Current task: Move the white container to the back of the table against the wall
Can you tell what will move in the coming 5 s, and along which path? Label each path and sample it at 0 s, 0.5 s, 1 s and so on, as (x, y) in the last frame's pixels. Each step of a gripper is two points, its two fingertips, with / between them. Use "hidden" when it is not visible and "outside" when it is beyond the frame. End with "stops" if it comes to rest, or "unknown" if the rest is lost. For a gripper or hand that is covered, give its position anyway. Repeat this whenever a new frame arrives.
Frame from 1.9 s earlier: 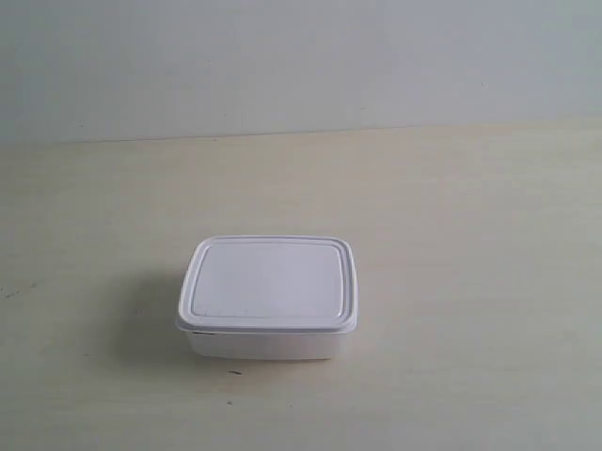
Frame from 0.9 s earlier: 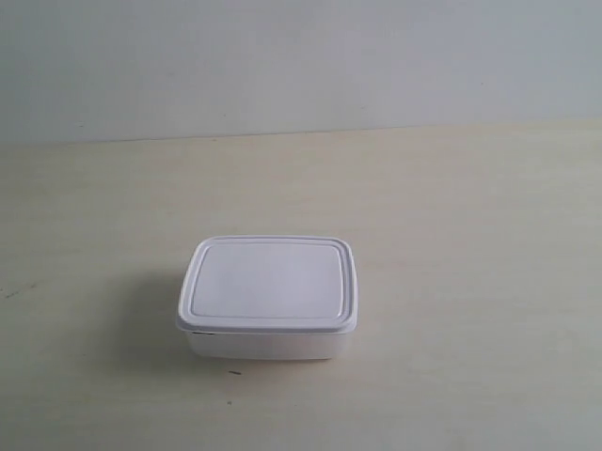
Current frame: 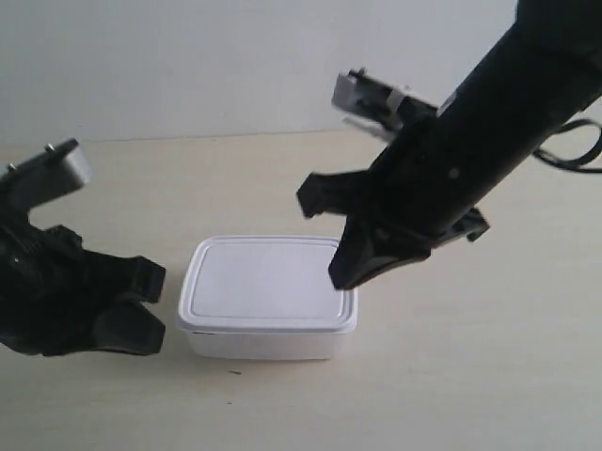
white lidded container: (268, 297) (268, 297) (268, 297) (275, 286) (281, 270) (287, 247) (291, 226) (296, 206) (296, 188) (296, 170) (297, 158)
robot's left gripper: (159, 340)/(161, 340) (199, 374)/(200, 373) (217, 369)/(218, 369) (217, 356)/(218, 356) (243, 318)/(244, 318) (239, 283)/(240, 282) (249, 268)/(250, 268) (257, 250)/(259, 250) (261, 219)/(262, 219) (264, 210)/(265, 210) (256, 191)/(257, 191)
robot's right gripper: (334, 282)/(335, 282) (307, 355)/(308, 355) (306, 362)/(307, 362) (307, 361)/(308, 362) (311, 333)/(312, 333) (312, 311)/(312, 311) (319, 267)/(320, 267) (323, 247)/(323, 247) (317, 215)/(318, 215) (328, 190)/(328, 190) (323, 177)/(323, 177)

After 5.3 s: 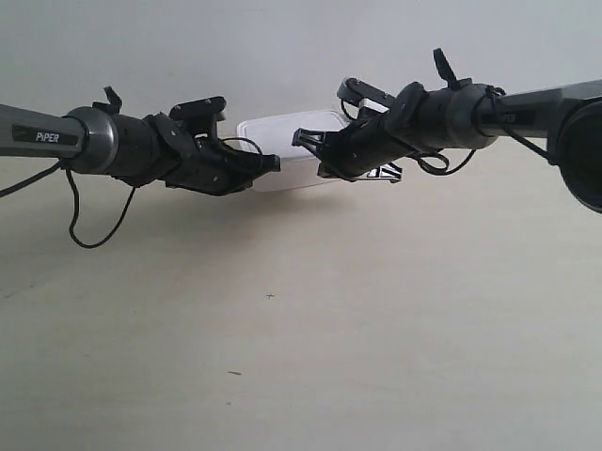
white lidded container: (297, 150) (307, 142) (308, 139) (309, 139) (314, 137) (311, 138) (309, 137) (305, 136) (305, 136) (309, 137) (310, 137)
robot's left gripper: (252, 182)/(253, 181) (257, 164)/(258, 164) (260, 174)/(261, 174) (269, 168)/(271, 168) (276, 159)/(277, 159) (178, 138)/(179, 138) (176, 137)/(177, 137) (175, 136)/(176, 136) (174, 135)/(175, 135) (168, 131)/(169, 131) (163, 98)/(163, 97)
robot's right gripper: (320, 171)/(320, 172) (326, 159)/(327, 159) (330, 152)/(331, 152) (349, 151)/(349, 151) (372, 149)/(373, 149) (327, 159)/(328, 159) (320, 162)/(320, 162) (313, 161)/(314, 161) (314, 160)/(315, 160) (340, 147)/(340, 147) (342, 155)/(343, 155)

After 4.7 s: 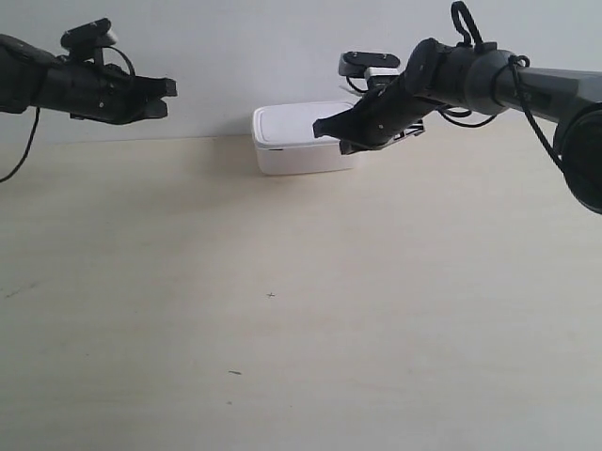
robot's left gripper: (164, 110)/(165, 109) (164, 99)/(165, 99) (151, 84)/(152, 84) (44, 49)/(46, 49) outside outside outside outside outside outside outside
robot's right gripper: (342, 151)/(343, 151) (342, 159)/(343, 159) (375, 157)/(375, 157) (428, 115)/(429, 115) outside outside outside outside outside outside outside

